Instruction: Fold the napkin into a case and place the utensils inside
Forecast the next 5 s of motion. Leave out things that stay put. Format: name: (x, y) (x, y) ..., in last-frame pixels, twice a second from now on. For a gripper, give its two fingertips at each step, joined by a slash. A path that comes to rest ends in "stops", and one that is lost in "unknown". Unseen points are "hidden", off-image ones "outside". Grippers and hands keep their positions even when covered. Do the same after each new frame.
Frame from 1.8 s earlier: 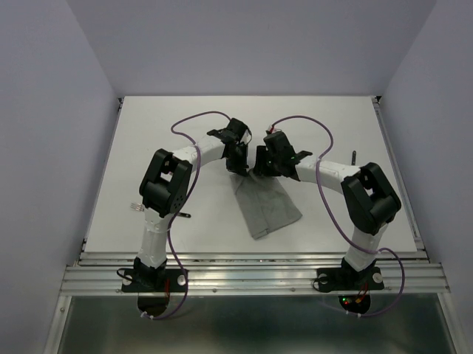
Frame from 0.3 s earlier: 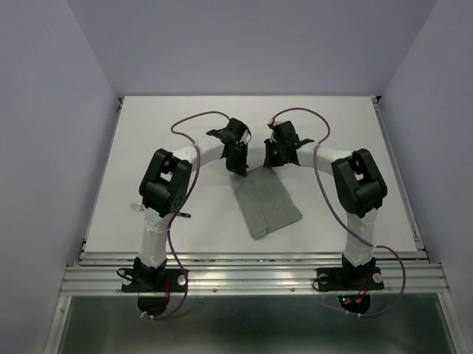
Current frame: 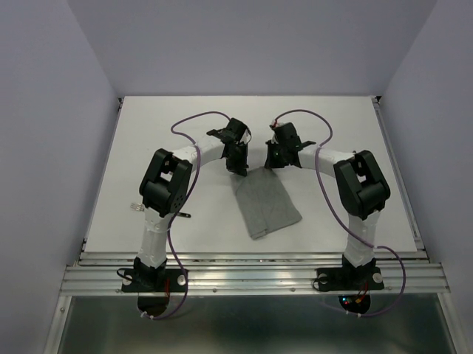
robot's right gripper: (266, 166)/(266, 166) (260, 166)/(260, 166) (249, 171)/(249, 171) (247, 180)/(247, 180) (264, 163)/(271, 165) (268, 167)/(275, 169) (267, 171)/(267, 171) (263, 168)/(263, 168) (247, 178)/(247, 178) stops

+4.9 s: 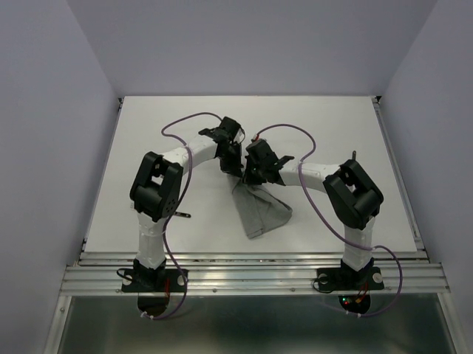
grey cloth napkin: (259, 206) (259, 206) (258, 206) (258, 206) (257, 205) (254, 202) (251, 202) (249, 197) (247, 189) (248, 186) (250, 185)
robot's left gripper: (241, 176)/(241, 176) (227, 178)/(227, 178) (228, 181)/(228, 181) (229, 181)/(229, 181) (230, 181)/(230, 181) (231, 181)/(231, 181) (228, 185)/(228, 185) (227, 185)/(227, 185) (226, 189)/(244, 183) (233, 197)/(251, 192) (238, 199)/(251, 195)
robot's right gripper: (245, 180)/(245, 180) (245, 180)/(245, 180) (245, 179)/(245, 179) (244, 178)/(244, 178) (240, 171)/(240, 171) (234, 173)/(234, 173) (235, 174)/(235, 174) (234, 171)/(234, 171) (242, 161)/(242, 161) (247, 159)/(247, 159) (248, 158)/(248, 158)

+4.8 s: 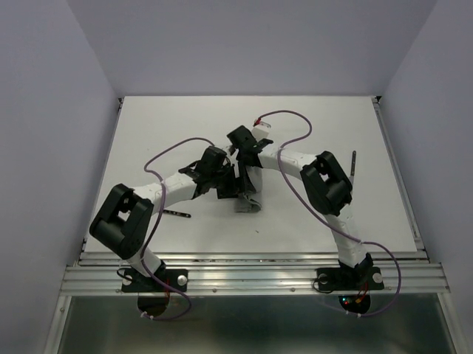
robot's left gripper: (238, 195)/(254, 190) (239, 201)/(246, 198) (242, 201)/(244, 201) (241, 202)/(244, 202) (237, 206)/(245, 203) (237, 202)/(243, 201) (241, 204)/(243, 204) (243, 206)/(243, 206) (247, 208)/(247, 208) (247, 213)/(247, 213) (247, 213)/(247, 213)
robot's right gripper: (247, 158)/(247, 158) (248, 160)/(248, 160) (243, 162)/(256, 165) (261, 176)/(267, 177) (259, 192)/(260, 192) (253, 202)/(256, 202) (252, 207)/(255, 207) (250, 210)/(253, 210) (251, 212)/(253, 212) (254, 206)/(257, 206) (253, 204)/(256, 205)

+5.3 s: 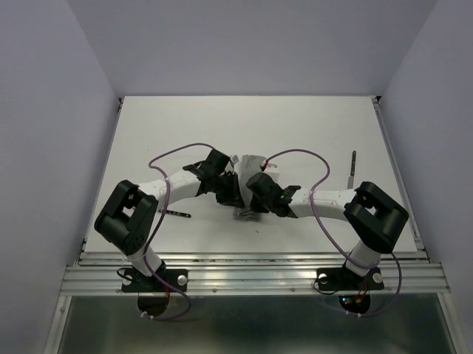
grey cloth napkin: (251, 188) (252, 192) (254, 197) (255, 203) (254, 210) (255, 212) stops
robot's left gripper: (242, 205)/(244, 204) (230, 181)/(247, 177) (234, 183)/(246, 180) (244, 185)/(244, 185) (236, 200)/(239, 198) (232, 193)/(237, 190) (223, 189)/(226, 186) (224, 190)/(231, 185) (228, 189)/(232, 186) (232, 188)/(232, 188) (232, 188)/(232, 188)
robot's right gripper: (252, 204)/(254, 204) (254, 207)/(256, 207) (259, 214)/(262, 213) (259, 211)/(267, 208) (249, 199)/(259, 195) (245, 191)/(253, 189) (236, 186)/(245, 185) (237, 181)/(244, 180) (241, 183)/(243, 182) (241, 182)/(241, 182) (239, 180)/(245, 179)

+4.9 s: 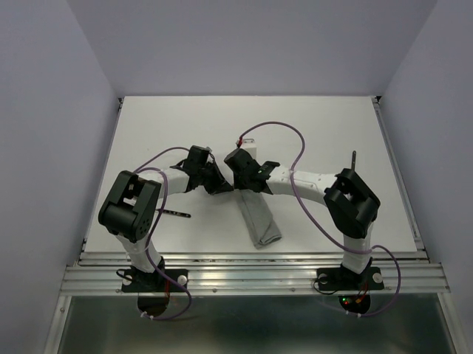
robot's left gripper: (232, 188)/(232, 188) (232, 188)/(232, 188) (232, 188)/(232, 188) (233, 188)/(233, 188) (233, 189)/(233, 189) (233, 189)/(233, 189) (232, 190)/(232, 190) (230, 191)/(232, 189) (225, 185)/(230, 181) (206, 177)/(212, 173) (206, 176)/(211, 172)
robot's right gripper: (239, 180)/(244, 180) (238, 181)/(244, 180) (240, 179)/(240, 179) (240, 181)/(240, 181) (236, 185)/(236, 185) (235, 187)/(235, 187) (233, 189)/(233, 189) (231, 184)/(234, 184) (236, 183)/(245, 181) (231, 190)/(243, 185) (231, 193)/(240, 188)

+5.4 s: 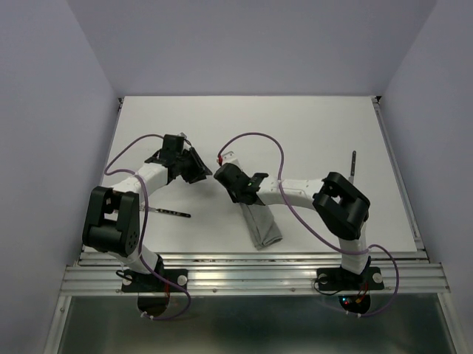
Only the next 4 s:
grey cloth napkin: (256, 217) (259, 221) (259, 224) (262, 226) (264, 226) stops
robot's left gripper: (206, 176)/(211, 173) (205, 181)/(210, 178) (206, 180)/(210, 178) (218, 187)/(224, 185) (234, 198)/(234, 198) (241, 201)/(241, 201) (246, 201)/(249, 202) (246, 205)/(251, 206) (247, 206)/(248, 206)
robot's right gripper: (238, 190)/(238, 190) (235, 195)/(235, 195) (238, 206)/(238, 206) (240, 204)/(240, 204) (244, 202)/(244, 202) (248, 198)/(248, 198) (252, 199)/(252, 199) stops

